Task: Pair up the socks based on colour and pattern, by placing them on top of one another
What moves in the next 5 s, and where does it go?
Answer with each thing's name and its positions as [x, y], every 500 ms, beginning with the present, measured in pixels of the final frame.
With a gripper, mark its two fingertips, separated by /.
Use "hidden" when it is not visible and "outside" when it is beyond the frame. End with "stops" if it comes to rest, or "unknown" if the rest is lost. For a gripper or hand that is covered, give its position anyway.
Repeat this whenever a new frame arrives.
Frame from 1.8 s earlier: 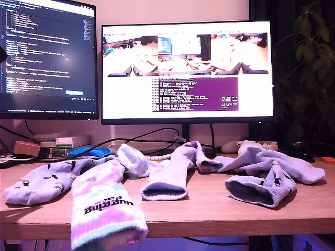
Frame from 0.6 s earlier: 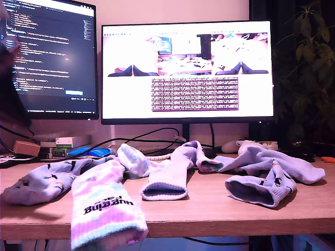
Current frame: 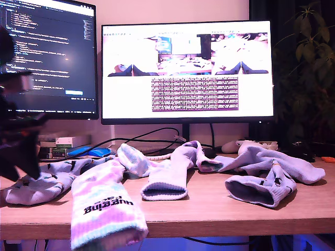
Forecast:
lavender toucan-pattern sock: [48, 181] [44, 183] [37, 188] [36, 189] stops
lavender toucan-pattern sock: [265, 183] [265, 183] [265, 183] [265, 183] [265, 183] [265, 183] [260, 178] [248, 165] [236, 152] [212, 120] [208, 117]
plain lavender sock: [272, 164] [272, 164] [272, 164] [272, 164] [272, 164] [272, 164] [272, 164] [272, 165] [272, 165] [262, 170] [256, 173]
left gripper: [16, 181]/[38, 179] [21, 194]/[27, 195] [6, 198]/[11, 198] [6, 181]/[20, 177] [16, 168]/[30, 164] [39, 163]/[44, 162] [54, 156]/[60, 154] [74, 146]/[81, 141] [95, 136]/[102, 128] [133, 113]/[145, 100] [158, 90]/[174, 59]
right gripper: outside [312, 87]/[315, 90] [308, 95]/[311, 98] [306, 113]/[311, 117] [287, 132]/[300, 139] [252, 155]/[274, 161] [242, 169]/[259, 171] [230, 148]/[241, 149] [219, 126]/[223, 127] [195, 57]/[199, 57] [195, 55]/[201, 54]

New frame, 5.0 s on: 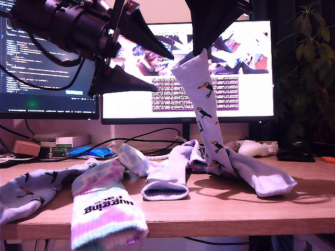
lavender toucan-pattern sock: [208, 117] [208, 117] [208, 117] [206, 116] [202, 119] [199, 121] [199, 120] [191, 98] [170, 86] [132, 91] [108, 98]
plain lavender sock: [256, 173] [256, 173] [256, 173] [256, 173] [255, 174] [255, 174] [255, 174] [226, 174] [205, 174] [203, 176] [202, 177]
left gripper: [158, 90]/[174, 59] [157, 89]/[173, 64] [166, 87]/[181, 65] [171, 81]/[174, 71] [171, 79]/[174, 72] [172, 77]/[176, 72] [172, 75]/[176, 69] [170, 38]/[173, 35] [154, 16]/[158, 12] [119, 18]/[122, 14] [100, 31]/[103, 27]
right gripper: [195, 55]/[201, 54] [195, 55]/[201, 54] [196, 56]/[201, 55] [191, 54]/[197, 53] [199, 31]/[206, 31] outside outside outside outside outside outside

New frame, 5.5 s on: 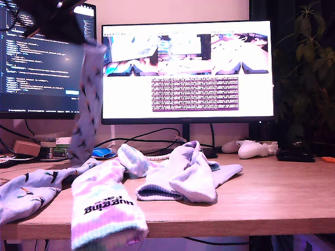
lavender toucan-pattern sock: [88, 107] [90, 114] [91, 111] [73, 109] [56, 114] [49, 143] [46, 181] stops
left gripper: [85, 46]/[88, 43] [93, 58]/[96, 55] [89, 51]/[93, 49] [63, 53]/[66, 51] [43, 64]/[47, 62] [34, 72]/[44, 68] [44, 63]/[56, 58] [71, 43]/[75, 41] [81, 47]/[84, 44] [95, 48]/[99, 44] [97, 49]/[101, 44]
right gripper: outside outside outside [314, 38]/[316, 41] [310, 38]/[312, 41] [305, 38]/[307, 41] [304, 37]/[306, 40] outside [254, 59]/[257, 62] [211, 116]/[223, 121] [199, 151]/[215, 157]

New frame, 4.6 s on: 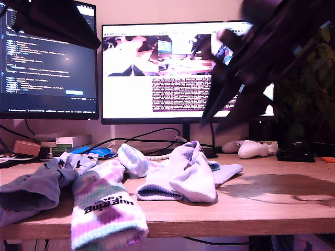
plain lavender sock: [202, 177] [202, 177] [217, 180] [269, 181] [311, 178] [302, 183] [301, 184] [301, 184] [301, 184] [289, 184] [258, 185]
left gripper: [97, 49]/[101, 44] [97, 49]/[101, 44] [97, 49]/[101, 44] [97, 49]/[100, 45] [96, 52]/[100, 47] [95, 57]/[98, 52] [98, 60]/[102, 55] [127, 65]/[130, 60] [129, 66]/[133, 61] [128, 67]/[132, 62] [127, 69]/[131, 64]
right gripper: [202, 127]/[216, 132] [199, 157]/[214, 164] [216, 174]/[223, 175] [279, 175]/[285, 177] [327, 174]/[330, 175] [297, 157]/[308, 158] [291, 155]/[304, 156] [305, 153]/[316, 154] [298, 165]/[307, 166] [279, 173]/[287, 173] [247, 173]/[253, 174]

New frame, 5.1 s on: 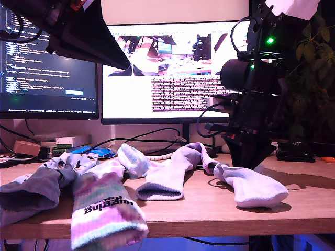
plain lavender sock: [169, 173] [169, 173] [169, 173] [169, 173] [169, 173] [169, 173] [169, 173] [171, 165] [172, 133] [202, 108] [227, 111]
left gripper: [127, 70]/[131, 64] [123, 73]/[126, 68] [80, 86]/[84, 82] [77, 82]/[81, 77] [77, 81]/[81, 76] [77, 81]/[81, 76] [77, 81]/[81, 76] [77, 81]/[81, 76] [77, 81]/[81, 76] [78, 80]/[82, 75] [79, 80]/[83, 75]
right gripper: [240, 174]/[247, 174] [234, 127]/[239, 128] [173, 141]/[177, 142] [160, 147]/[163, 152] [147, 168]/[150, 174] [154, 183]/[155, 189] [157, 188]/[159, 192] [162, 171]/[165, 174] [174, 98]/[179, 101] [209, 56]/[213, 59] [233, 62]/[238, 64]

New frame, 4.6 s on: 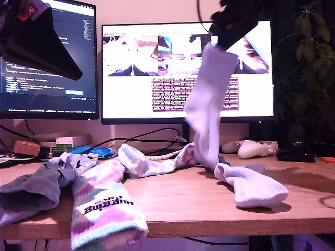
plain lavender sock: [209, 104] [232, 113] [240, 129] [241, 141] [250, 153] [258, 168] [262, 176] stops
left gripper: [79, 80]/[83, 75] [79, 80]/[83, 74] [79, 81]/[83, 75] [78, 81]/[82, 76] [78, 81]/[82, 76] [78, 81]/[82, 76] [83, 89]/[87, 84] [94, 105]/[98, 100] [105, 116]/[111, 112] [119, 134]/[132, 131] [123, 144]/[133, 141]
right gripper: [217, 50]/[221, 52] [237, 65]/[242, 67] [237, 92]/[242, 93] [233, 115]/[237, 116] [244, 123]/[253, 124] [234, 118]/[248, 118] [219, 105]/[230, 105] [217, 102]/[220, 104] [217, 109]/[221, 111] stops

